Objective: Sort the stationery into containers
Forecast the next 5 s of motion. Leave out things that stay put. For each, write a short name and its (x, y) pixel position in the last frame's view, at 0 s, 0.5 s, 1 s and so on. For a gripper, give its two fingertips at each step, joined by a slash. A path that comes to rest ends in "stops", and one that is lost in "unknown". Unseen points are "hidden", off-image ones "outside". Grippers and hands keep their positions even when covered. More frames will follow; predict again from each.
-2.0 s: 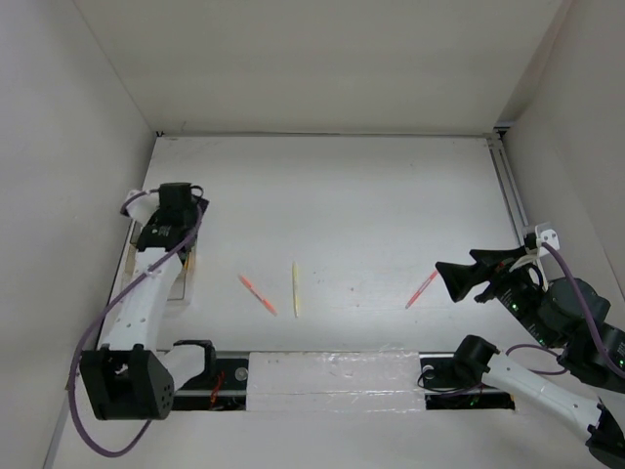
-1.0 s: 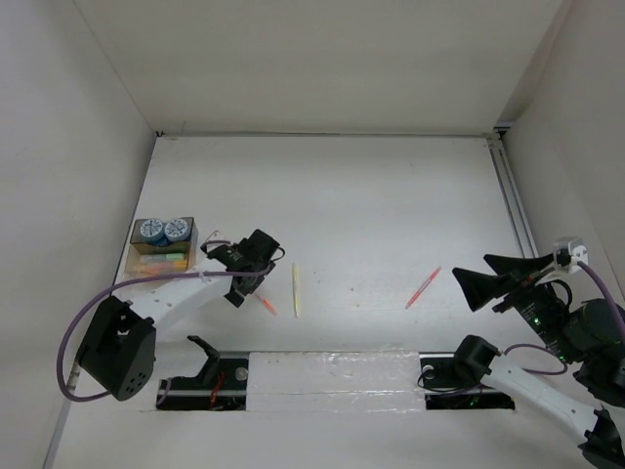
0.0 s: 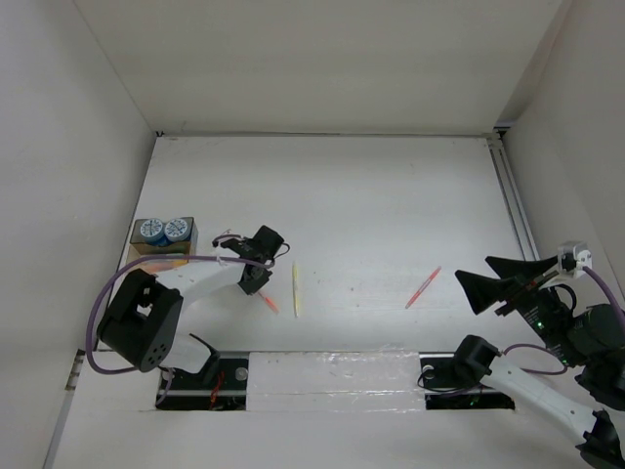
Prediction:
orange highlighter pen: (259, 293) (215, 277) (171, 263) (155, 277) (156, 283) (157, 286) (160, 292) hidden hidden hidden (161, 293)
robot's left gripper: (255, 285)/(255, 285) (242, 269)/(242, 269) (157, 255)/(157, 255) (138, 275)/(138, 275) (144, 282)/(144, 282) (147, 283)/(147, 283) (146, 281)/(149, 267) (224, 228)/(246, 210) (285, 258)/(309, 251) (282, 284)/(294, 281) (298, 285)/(298, 285)
robot's right gripper: (457, 266)/(486, 254) (453, 264)/(482, 253) (410, 258)/(444, 246) (403, 229)/(441, 219) (404, 229)/(442, 216) (408, 229)/(445, 216) (407, 230)/(445, 217) (418, 220)/(458, 210) (434, 222)/(475, 213) (431, 224)/(472, 215) (429, 225)/(470, 215)

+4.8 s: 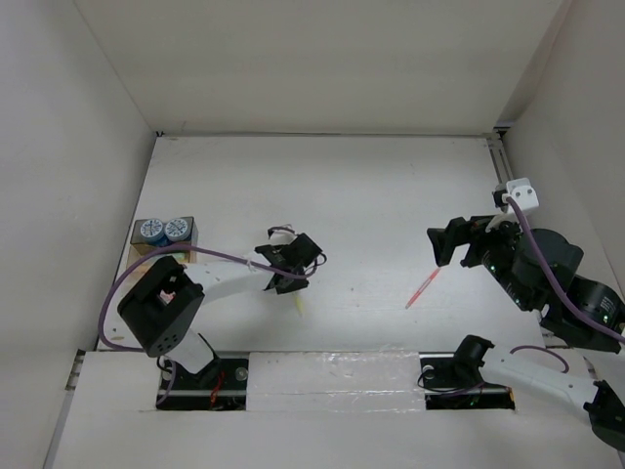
yellow highlighter pen: (295, 289) (301, 287) (226, 241) (154, 263) (153, 277) (156, 283) (158, 284) (158, 284) (159, 282) (162, 283) (162, 289)
robot's left gripper: (290, 285)/(296, 284) (298, 281)/(298, 281) (190, 226)/(190, 226) (134, 261)/(134, 261) (138, 277)/(138, 277) (143, 285)/(143, 285) (148, 287)/(148, 287) (150, 284)/(150, 284) (152, 279)/(152, 279) (155, 281)/(156, 277) (153, 278)/(158, 253)
robot's right gripper: (429, 225)/(470, 215) (430, 225)/(471, 215) (435, 227)/(476, 217) (427, 236)/(466, 221) (426, 236)/(465, 221) (428, 238)/(466, 221) (419, 238)/(457, 220) stops

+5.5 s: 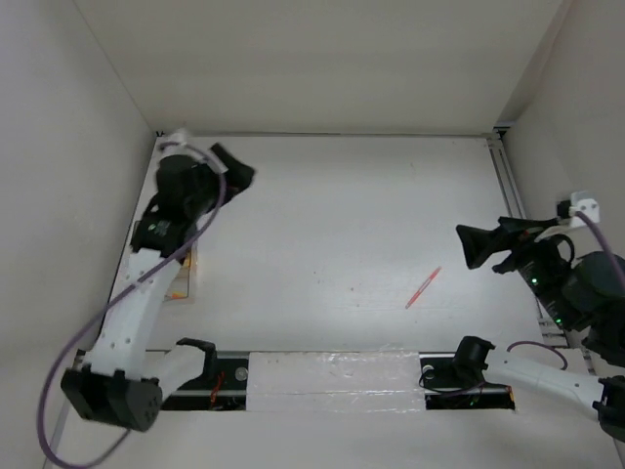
pink highlighter pen: (423, 287) (423, 287) (423, 287) (423, 287) (423, 287) (423, 287) (410, 278) (337, 234) (227, 205) (171, 250) (160, 272)
robot's left gripper: (228, 187)/(253, 171) (382, 259)/(413, 269) (399, 270)/(428, 286) (412, 279)/(438, 296) (411, 278)/(432, 291) (417, 281)/(423, 285) (423, 282)/(423, 282) (336, 228)/(336, 228) (187, 203)/(187, 203) (154, 243)/(154, 243) (153, 271)/(153, 271)
robot's right gripper: (458, 221)/(498, 215) (524, 207)/(560, 211) (483, 215)/(524, 216) (437, 225)/(477, 215) (443, 221)/(482, 212) (448, 219)/(486, 211) (453, 220)/(491, 212) (409, 201)/(451, 197) (384, 215)/(416, 210) (378, 218)/(408, 210) (378, 220)/(407, 211)

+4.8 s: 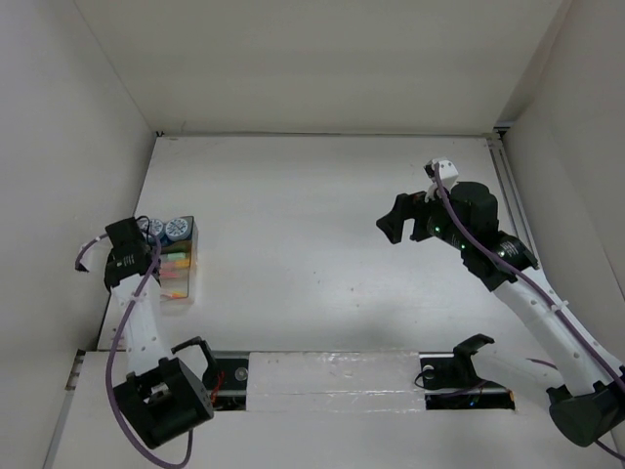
pink highlighter pen: (159, 271) (162, 273) (161, 276) (159, 281) (159, 282) (160, 280) (162, 280) (163, 295) (163, 295) (163, 295) hidden
robot's left gripper: (148, 270)/(148, 270) (155, 269)/(155, 269) (154, 271)/(154, 271) (152, 281)/(152, 281) (150, 284)/(150, 284) (153, 281)/(153, 281) (156, 282)/(157, 279) (149, 282)/(155, 262) (137, 239)/(159, 208) (196, 243)/(225, 238) (234, 263)/(259, 273)
robot's right gripper: (378, 219)/(407, 211) (378, 220)/(407, 211) (379, 219)/(409, 210) (381, 219)/(410, 207) (382, 222)/(410, 209) (382, 223)/(410, 209) (383, 222)/(411, 209) (383, 222)/(411, 209) (388, 218)/(419, 207) (417, 222)/(454, 210) (462, 233)/(504, 228)

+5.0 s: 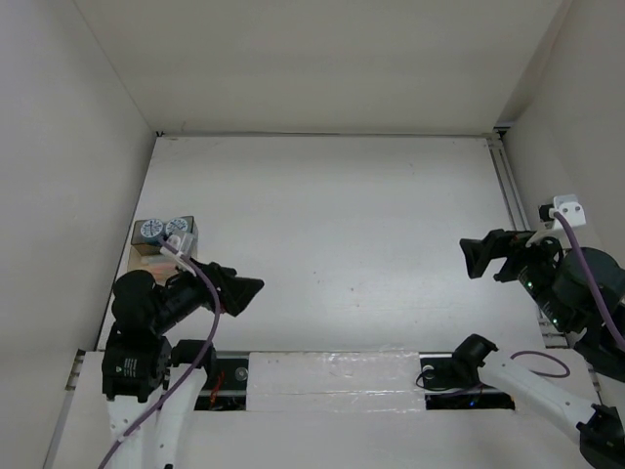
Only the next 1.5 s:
robot's left gripper: (236, 268)/(261, 277) (227, 277)/(255, 295) stops
robot's right gripper: (463, 234)/(505, 229) (470, 240)/(512, 234) (479, 244)/(521, 239) (476, 244)/(519, 239)

